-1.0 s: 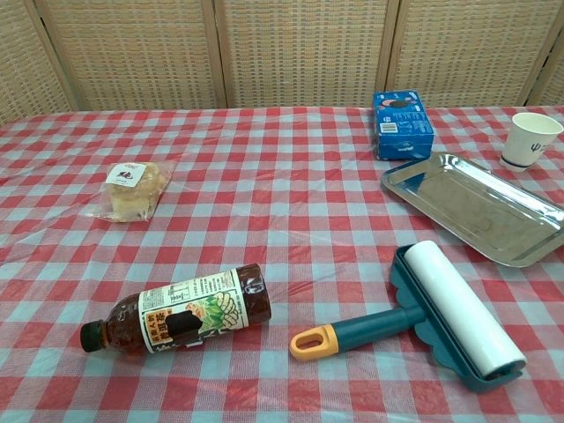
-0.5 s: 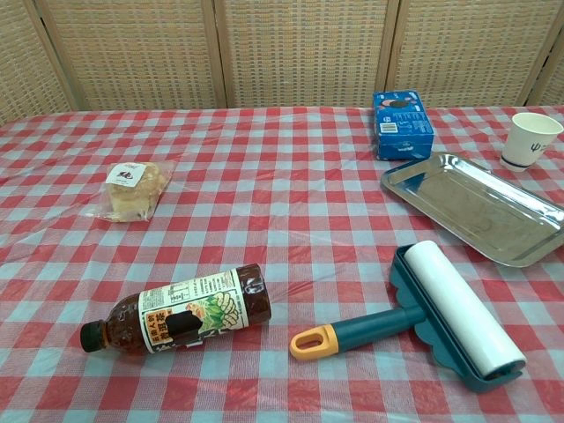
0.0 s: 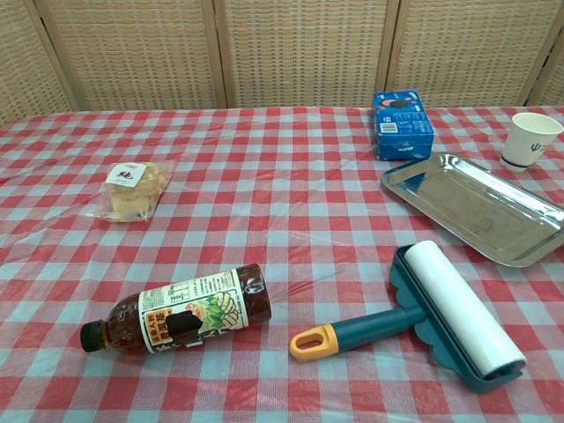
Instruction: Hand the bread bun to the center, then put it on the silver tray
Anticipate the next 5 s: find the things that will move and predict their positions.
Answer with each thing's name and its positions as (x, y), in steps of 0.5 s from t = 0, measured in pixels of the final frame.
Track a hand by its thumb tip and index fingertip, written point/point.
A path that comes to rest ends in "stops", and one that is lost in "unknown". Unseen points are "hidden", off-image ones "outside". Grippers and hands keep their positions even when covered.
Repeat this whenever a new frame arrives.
bread bun in clear wrapper: (133, 191) (133, 191) (133, 191) (135, 192) (139, 186) (169, 151) (266, 143) (334, 197) (338, 202) stops
left robot hand: outside (16, 200)/(65, 101) (80, 204)/(135, 137) (107, 207)/(164, 151) (117, 200)/(154, 163) (147, 167)/(184, 126) (243, 160)/(280, 116) (308, 180)/(351, 100) (257, 166)/(294, 85) (82, 158)/(111, 59) (0, 196)/(22, 92)

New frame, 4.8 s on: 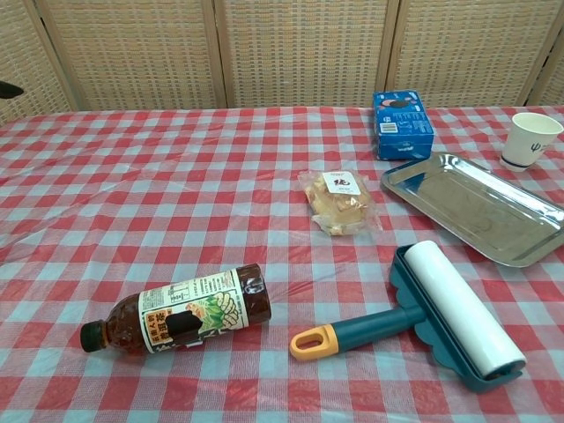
bread bun in clear wrapper: (338, 202) (338, 202) (338, 202) (338, 202) (338, 202) (337, 201) (343, 188) (373, 164) (461, 145) (486, 179) (483, 190)
right robot hand: outside (562, 154)/(548, 73) (422, 176)/(399, 93) (309, 200)/(279, 118) (325, 221)/(295, 148) (341, 228)/(315, 166) (346, 213)/(328, 157) (369, 183)/(357, 129) (458, 164)/(445, 111) (488, 198)/(471, 147) (505, 190)/(482, 124)

